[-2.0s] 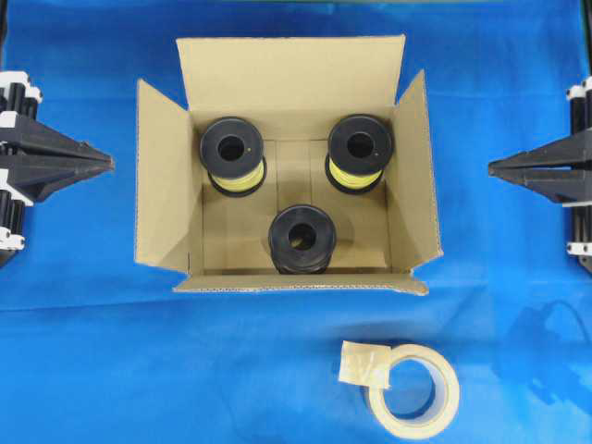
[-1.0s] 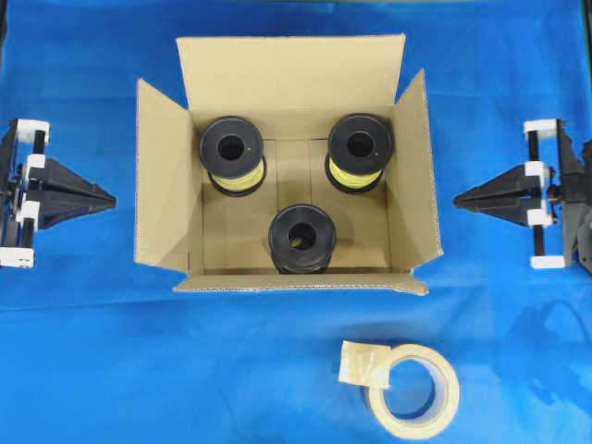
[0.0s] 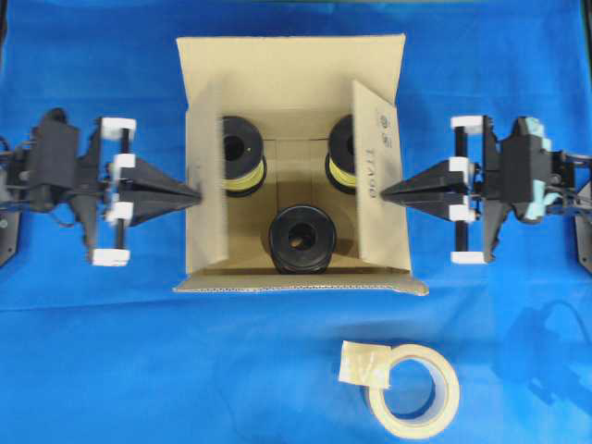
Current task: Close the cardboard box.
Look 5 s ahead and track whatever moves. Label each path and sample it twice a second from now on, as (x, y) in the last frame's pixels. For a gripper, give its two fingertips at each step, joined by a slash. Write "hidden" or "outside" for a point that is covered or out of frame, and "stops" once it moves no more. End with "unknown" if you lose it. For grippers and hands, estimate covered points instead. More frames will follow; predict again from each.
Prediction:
robot's left gripper: (195, 197)/(195, 202) (232, 190)/(232, 194) (252, 192)/(252, 196) (286, 148)/(287, 151) (332, 94)/(333, 98) (336, 102)/(337, 106) (337, 104)/(337, 107) (337, 105)/(338, 108) stops
robot's right gripper: (388, 198)/(389, 190) (362, 190)/(362, 183) (349, 198)/(350, 191) (348, 196)/(348, 189) (347, 196)/(348, 189) (347, 196)/(348, 189) (346, 195)/(347, 188) (366, 181)/(367, 173) (416, 292)/(413, 283) (402, 337)/(399, 329) (407, 266)/(405, 258)

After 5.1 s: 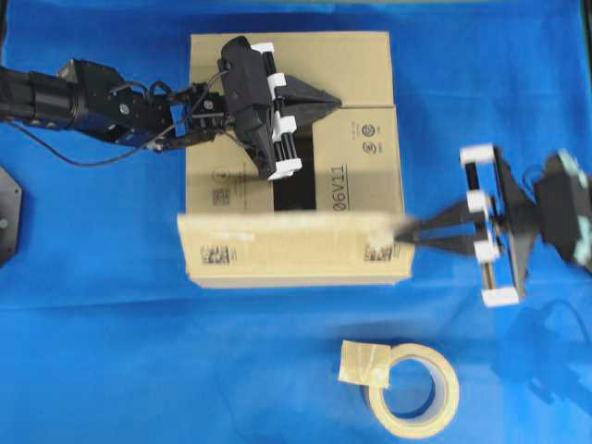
cardboard box: (295, 162) (295, 162) (295, 158) (295, 154) (295, 154) (295, 154) (295, 155) (295, 165) (296, 186) (297, 196) (297, 196)
robot's left gripper: (337, 109)/(338, 113) (337, 111)/(338, 115) (336, 111)/(337, 115) (325, 82)/(325, 86) outside/(309, 1) outside/(294, 3) (289, 8)/(290, 11) (288, 20)/(289, 24) (275, 79)/(276, 83) (260, 123)/(261, 127) (248, 148)/(249, 151)
robot's right gripper: (402, 243)/(401, 235) (381, 211)/(381, 205) (376, 210)/(377, 204) (375, 209)/(376, 203) (374, 208)/(375, 202) (374, 209)/(374, 202) (373, 208)/(374, 202) (373, 207)/(374, 200) stops

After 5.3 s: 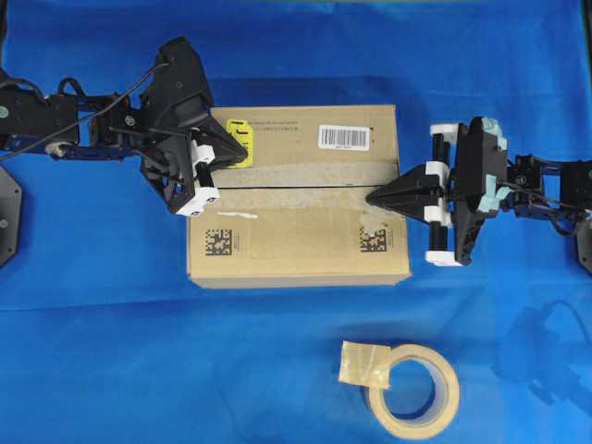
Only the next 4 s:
robot's left gripper: (242, 156)/(243, 159) (242, 159)/(243, 163) (242, 158)/(243, 161) (216, 169)/(216, 173) (216, 181)/(216, 185) (217, 185)/(218, 189) stops
robot's right gripper: (371, 200)/(372, 193) (370, 181)/(371, 175) stops

